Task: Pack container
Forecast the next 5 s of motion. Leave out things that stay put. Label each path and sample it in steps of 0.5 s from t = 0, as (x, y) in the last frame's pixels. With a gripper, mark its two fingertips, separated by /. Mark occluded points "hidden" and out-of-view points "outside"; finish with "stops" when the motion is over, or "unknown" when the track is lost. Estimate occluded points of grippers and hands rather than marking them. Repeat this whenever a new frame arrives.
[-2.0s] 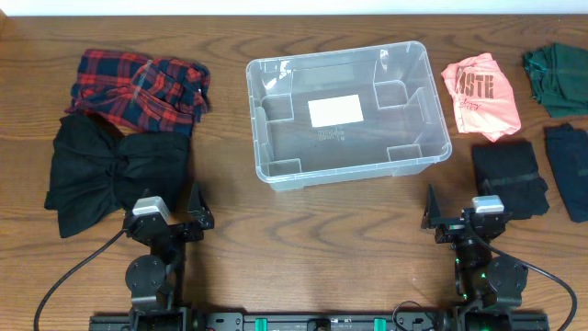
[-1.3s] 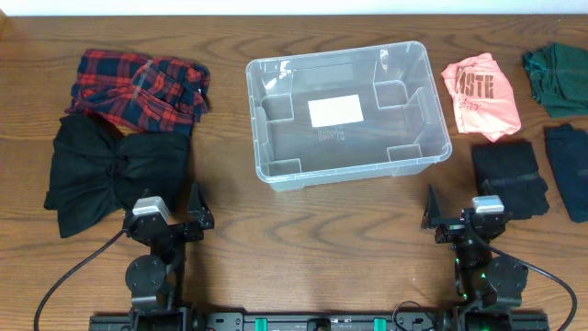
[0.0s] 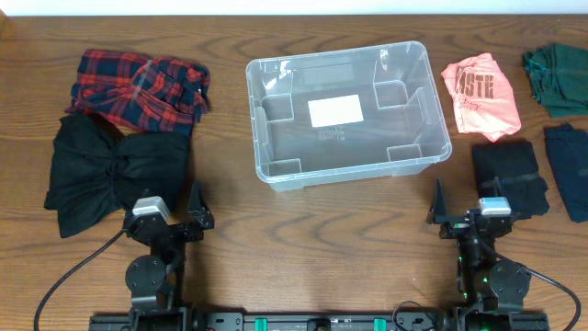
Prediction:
pink printed shirt: (481, 97) (481, 97) (481, 97) (481, 97) (481, 97) (481, 97) (481, 97) (471, 94) (470, 84) (485, 63) (452, 51)
robot's right gripper: (438, 180)/(492, 178) (455, 139)/(521, 128) (432, 43)/(479, 33) (492, 49)/(537, 54) (498, 79)/(531, 87) (492, 99)/(519, 111) (495, 100)/(522, 112) (484, 96)/(504, 104) (478, 100)/(479, 101) (497, 75)/(498, 75) (458, 36)/(460, 36)

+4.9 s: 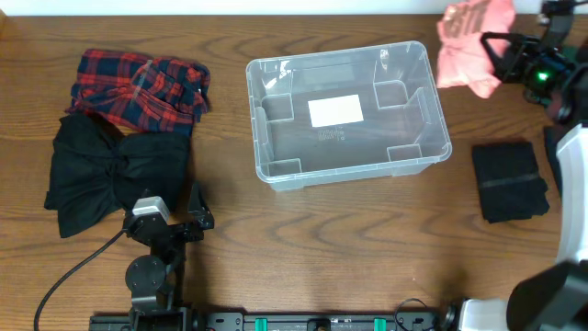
pink printed shirt: (473, 46) (368, 71) (303, 91) (296, 103) (290, 114) (296, 119) (301, 124) (304, 129) stops
robot's right gripper: (481, 36)/(483, 36) (354, 58)/(356, 57) (293, 92)/(295, 92) (285, 92)/(286, 92) (275, 97)/(293, 97) (280, 96)/(310, 93) (318, 101)/(318, 101) (318, 120)/(318, 120) (312, 77)/(335, 68) (452, 37)/(487, 41) (551, 70)/(581, 90)

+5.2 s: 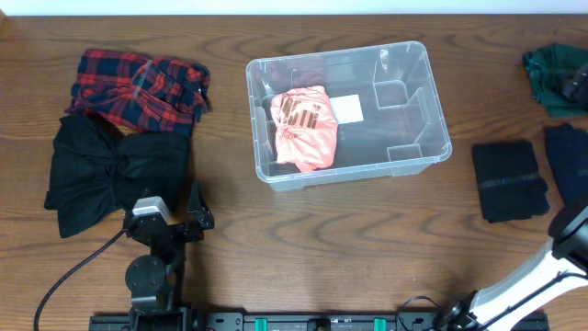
green folded garment: (560, 79) (560, 79) (557, 78) (555, 75) (556, 76) (549, 75) (533, 48) (442, 31) (377, 72) (361, 93) (368, 108)
robot's right gripper: (575, 78)/outside outside outside (570, 85)/(585, 101) (573, 100)/(573, 100) (579, 64)/(579, 64) (560, 21)/(560, 21) (458, 2)/(458, 2) (386, 58)/(386, 58) (367, 80)/(367, 80) (378, 86)/(393, 65)

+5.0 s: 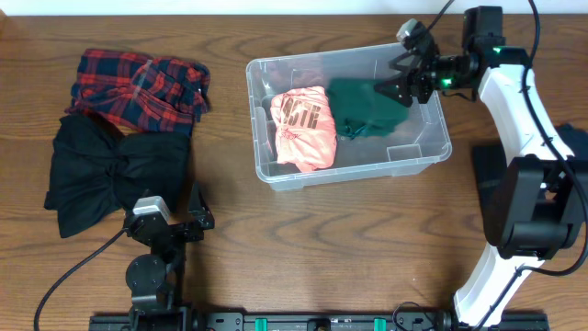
robot's right gripper: (377, 86)/(390, 66) (389, 77)/(403, 66) (361, 102)/(380, 88) (304, 174)/(318, 151) (289, 214)/(297, 185) (285, 201)/(292, 172) (289, 175)/(304, 136) (438, 96)/(482, 113) (491, 156)/(524, 193) (502, 177)/(530, 215) (500, 187)/(527, 225)

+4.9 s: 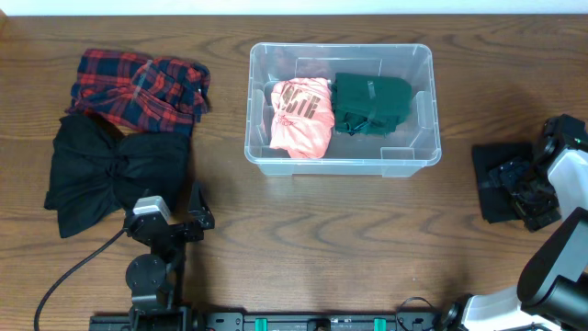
small black folded garment: (509, 181) (508, 180) (489, 159) (458, 125) (426, 90) (349, 85) (328, 105) (313, 125) (303, 136) (302, 141) (305, 144)
robot's right gripper: (500, 187)/(527, 224) (500, 184)/(524, 220) (508, 192)/(508, 192) (498, 160)/(499, 161) (471, 101)/(472, 101) (360, 101)/(361, 100) (330, 128)/(331, 127) (325, 138)/(326, 137) (306, 153)/(313, 147) (298, 152)/(318, 132) (312, 120)/(319, 115)

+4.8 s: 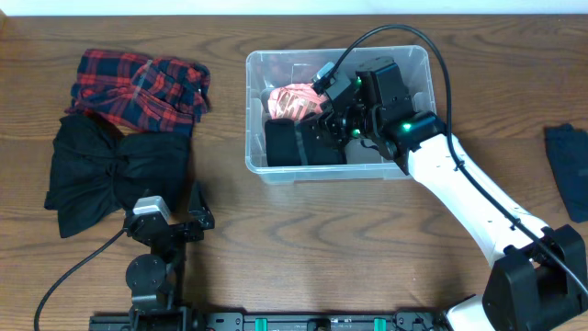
robot's right gripper: (303, 123)/(319, 109) (320, 139)/(320, 139) (321, 149)/(328, 144) (339, 95)/(380, 81) (494, 102)/(531, 135) (551, 158)/(573, 200) outside outside outside outside outside

